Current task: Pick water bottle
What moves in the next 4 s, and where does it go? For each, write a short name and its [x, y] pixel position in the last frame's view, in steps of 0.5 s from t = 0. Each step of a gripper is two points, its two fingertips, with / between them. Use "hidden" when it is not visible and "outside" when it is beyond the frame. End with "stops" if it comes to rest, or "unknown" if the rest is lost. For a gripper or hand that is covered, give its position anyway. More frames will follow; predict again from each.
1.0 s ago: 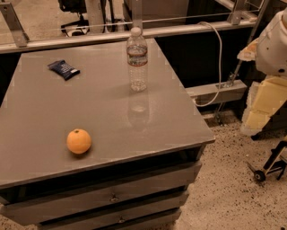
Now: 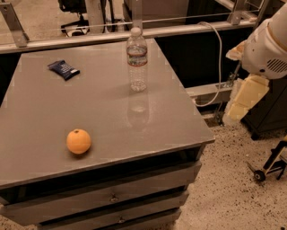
clear plastic water bottle: [137, 61] [137, 61] [137, 61] [137, 61] [137, 61] [137, 62] [136, 62] [140, 52] [148, 36]
robot gripper with yellow fingers: [229, 121]/[228, 55] [199, 110]/[203, 52] [180, 100]/[187, 49] [163, 92]/[172, 47] [148, 88]/[159, 47] [137, 84]/[148, 51] [125, 80]/[136, 56] [132, 66]/[139, 49] [139, 51]/[145, 35]

